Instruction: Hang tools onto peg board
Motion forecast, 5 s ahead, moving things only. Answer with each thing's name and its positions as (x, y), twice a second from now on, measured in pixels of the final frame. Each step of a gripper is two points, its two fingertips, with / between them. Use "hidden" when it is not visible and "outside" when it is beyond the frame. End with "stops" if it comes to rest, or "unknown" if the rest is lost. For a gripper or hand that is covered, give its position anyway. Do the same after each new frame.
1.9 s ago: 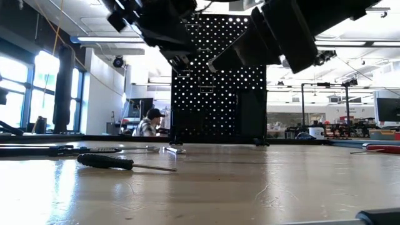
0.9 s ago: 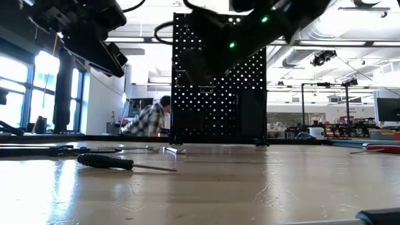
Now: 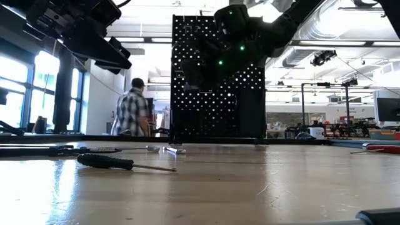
large chrome socket: hidden hidden hidden hidden hidden hidden hidden hidden (315, 187) (187, 196) (28, 201)
robot's left gripper: (130, 66)/(125, 63) (130, 65)/(125, 61) (128, 50)/(121, 45) (188, 54)/(182, 48) (292, 87)/(289, 82) (330, 121)/(328, 114) (326, 124)/(327, 118) (311, 146)/(302, 139) (319, 174)/(306, 168) (284, 175)/(276, 171) (202, 156)/(189, 152)
robot's right gripper: (187, 89)/(191, 89) (184, 88)/(189, 88) (181, 81)/(185, 83) outside/(394, 98) outside outside outside outside outside outside outside

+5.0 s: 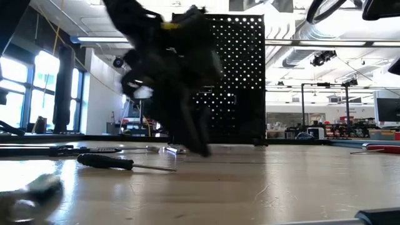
large chrome socket: (28, 201) hidden hidden hidden hidden hidden hidden (5, 211) (97, 194) (146, 161) (162, 137)
black-handled screwdriver: (121, 163) (113, 165) (104, 166) (96, 167) stops
robot's left gripper: (202, 156)/(189, 152) (81, 150)/(36, 138) (23, 142)/outside outside (12, 157)/outside outside outside outside outside (141, 176)/(129, 179) (176, 82)/(174, 84)
robot's right gripper: outside outside/(390, 125) (376, 104)/(361, 111) (345, 78)/(335, 89) (329, 62)/(322, 75) (324, 65)/(317, 76) (322, 65)/(316, 76) (320, 63)/(314, 74) (320, 63)/(314, 74) (317, 62)/(312, 73) (313, 64)/(308, 73)

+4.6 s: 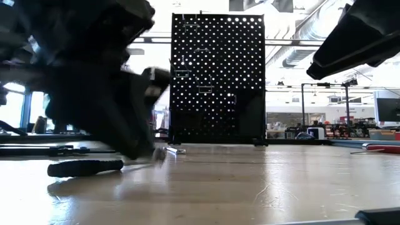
large chrome socket: (152, 154) (165, 132) (178, 111) (186, 97) hidden hidden hidden hidden hidden hidden hidden
silver wrench: (134, 149) (134, 149) (134, 149) (134, 149) (134, 149) (134, 149) (134, 149) (134, 149) (134, 149) (124, 149) (120, 151)
robot's left gripper: (149, 151)/(140, 154) (180, 75)/(179, 77) (177, 90)/(178, 90) (184, 100)/(185, 101) (186, 97)/(188, 100) (173, 78)/(174, 82) (137, 86)/(132, 84) (129, 142)/(123, 145) (130, 158)/(129, 158) (136, 137)/(135, 137) (138, 93)/(138, 93)
robot's right gripper: (317, 62)/(312, 73) (312, 65)/(307, 74) (297, 66)/(294, 73) (278, 72)/(278, 77) (277, 72)/(277, 77) (279, 73)/(278, 77) (264, 73)/(264, 76) (255, 70)/(256, 74) (252, 70)/(254, 74) stops

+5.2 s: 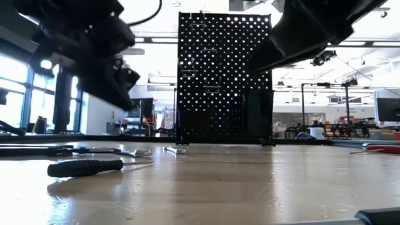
silver wrench: (124, 152) (124, 152) (124, 152) (124, 152) (124, 152) (123, 149) (123, 149) (126, 149) (130, 149) (149, 131) (169, 77)
robot's left gripper: (130, 110)/(129, 110) (124, 131)/(116, 132) (115, 135)/(105, 137) (112, 134)/(101, 135) (122, 133)/(105, 135) (117, 137)/(99, 138) (126, 145)/(110, 149) (118, 156)/(108, 158) (118, 152)/(114, 152) (135, 137)/(133, 138) (166, 86)/(166, 87)
robot's right gripper: (247, 68)/(249, 71) (174, 95)/(181, 100) (144, 115)/(151, 118) (144, 118)/(147, 119) (144, 139)/(146, 139) (127, 152)/(129, 152) (129, 155)/(130, 155) (131, 157)/(133, 157) (133, 154)/(134, 154) (169, 83)/(172, 83) (231, 35)/(233, 36)

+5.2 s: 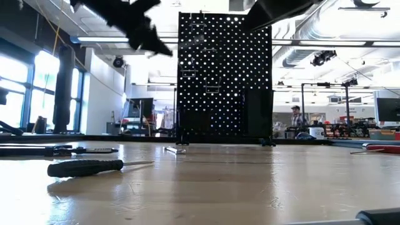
silver wrench: (176, 47) (171, 21) (179, 19) (177, 20) (175, 21) (175, 25) (176, 30) (177, 34) (185, 37) (191, 39) (191, 39)
robot's left gripper: (172, 55)/(173, 55) (171, 27)/(172, 27) (177, 25)/(178, 25) (174, 25)/(175, 26) (173, 26)/(174, 27) (169, 30)/(170, 31) (175, 38)/(176, 40) (172, 41)/(176, 45) (171, 33)/(178, 41) (143, 41)/(146, 45) (115, 67)/(111, 65)
robot's right gripper: (242, 29)/(244, 30) (249, 21)/(251, 22) (248, 20)/(250, 21) (250, 20)/(251, 21) (250, 21)/(252, 22) (251, 21)/(253, 22) (249, 18)/(251, 20) (249, 18)/(251, 20) (253, 14)/(255, 16) (264, 6)/(265, 10) (232, 68)/(234, 71)

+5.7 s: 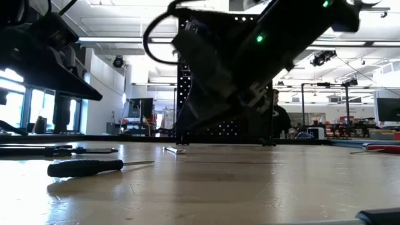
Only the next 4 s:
robot's left gripper: (101, 96)/(91, 92) (101, 95)/(93, 92) (101, 96)/(92, 93) (102, 94)/(93, 89) (101, 95)/(93, 88) (101, 95)/(93, 88) (102, 95)/(94, 87) (103, 92)/(97, 84) (106, 92)/(100, 85)
robot's right gripper: (179, 126)/(192, 128) (177, 125)/(189, 127) (177, 128)/(188, 128) (173, 151)/(185, 150) (178, 152)/(189, 150) (179, 146)/(191, 144) (167, 133)/(180, 131) (161, 137)/(169, 135) (174, 153)/(176, 152)

